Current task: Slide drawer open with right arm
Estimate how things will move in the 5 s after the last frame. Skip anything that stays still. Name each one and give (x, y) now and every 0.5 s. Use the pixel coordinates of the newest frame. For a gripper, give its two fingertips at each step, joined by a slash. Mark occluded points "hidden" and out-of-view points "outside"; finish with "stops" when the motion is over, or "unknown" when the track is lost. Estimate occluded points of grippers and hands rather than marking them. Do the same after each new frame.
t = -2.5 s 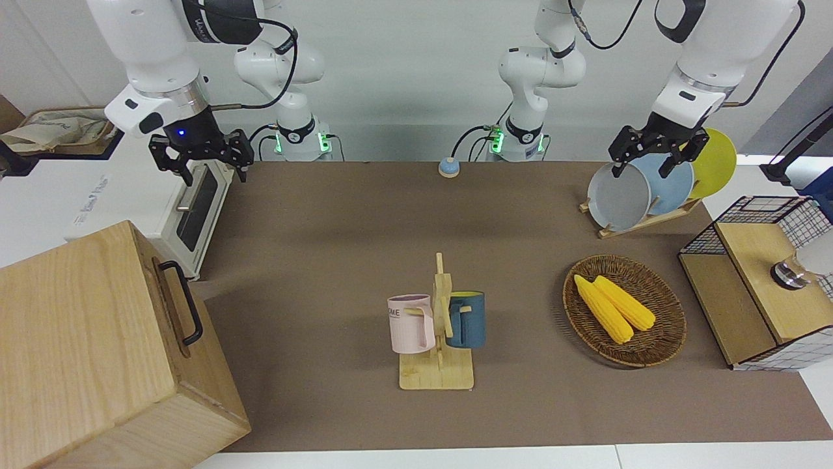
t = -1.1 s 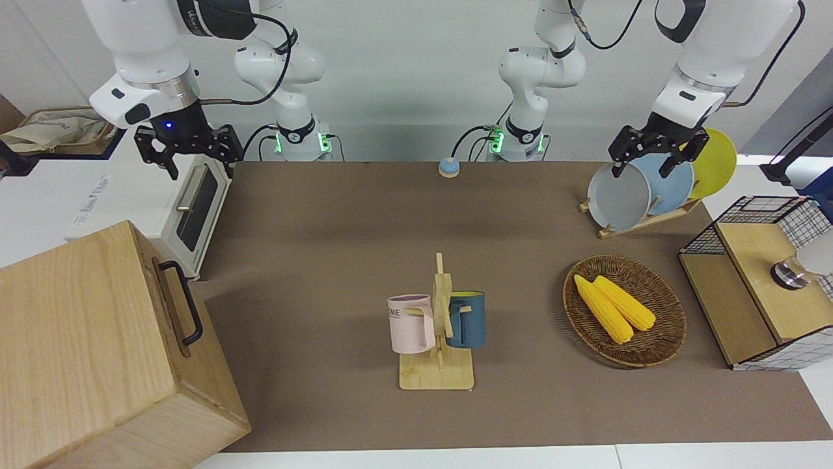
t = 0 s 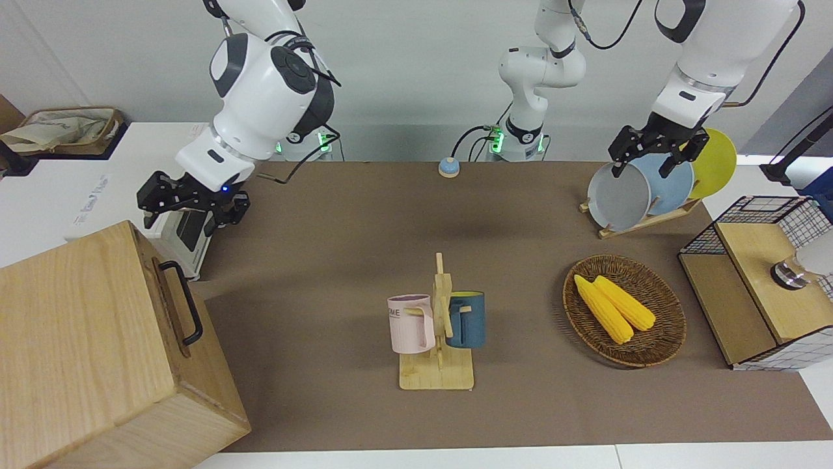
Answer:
wooden drawer with black handle: (91, 361) (91, 361) (91, 361) (91, 361) (91, 361) (91, 361) (91, 361) (91, 361) (91, 361) (116, 348) (144, 335)
robot's right gripper: (149, 225)/(204, 233) (160, 250)/(208, 257) (182, 275)/(216, 287) (187, 286)/(213, 301) (189, 297)/(209, 314) (178, 299)/(200, 320) (172, 305)/(189, 320) (177, 311)/(186, 319) (182, 314)/(187, 318) (206, 303)/(210, 307) (236, 288)/(240, 292)

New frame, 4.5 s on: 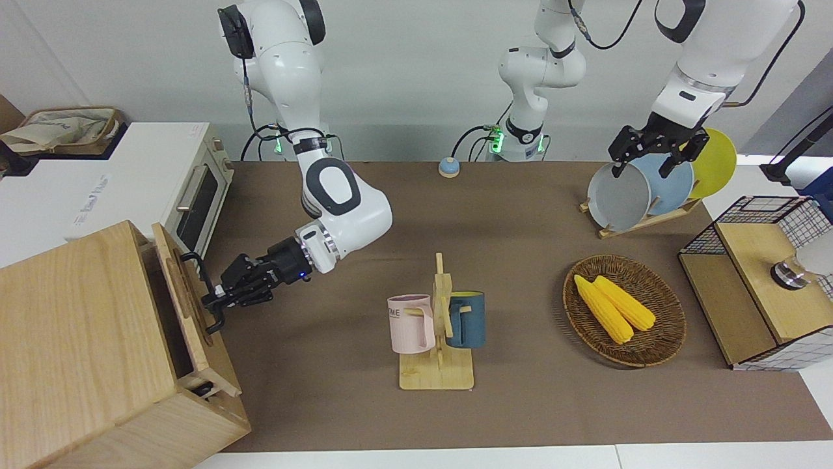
wooden drawer with black handle: (115, 349) (143, 336) (164, 326) (183, 316) (201, 307) (218, 298) (230, 293) (236, 290) stops
small green packet: hidden (159, 310) (178, 300) (198, 290) (217, 281) (234, 272) (245, 267) (252, 264) stops
robot's right gripper: (203, 305)/(207, 308) (233, 289)/(237, 294) (257, 278)/(260, 282) (277, 266)/(279, 271) (293, 258)/(295, 262) (309, 250)/(311, 254) (325, 241)/(326, 245) (330, 237)/(331, 242) (330, 237)/(332, 242) (337, 212)/(342, 237) (337, 208)/(348, 237)

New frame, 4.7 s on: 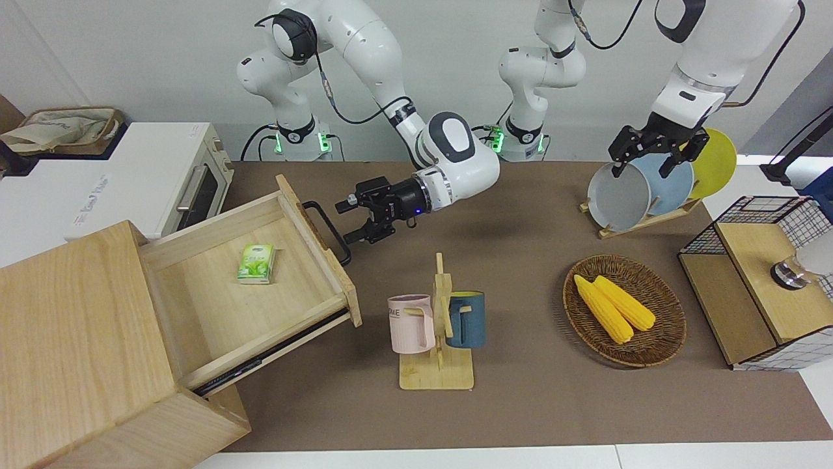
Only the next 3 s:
robot's right gripper: (338, 209)/(345, 238) (341, 203)/(355, 232) (336, 179)/(363, 205) (290, 163)/(334, 181) (245, 167)/(295, 173) (210, 177)/(260, 177) (176, 190)/(224, 192)

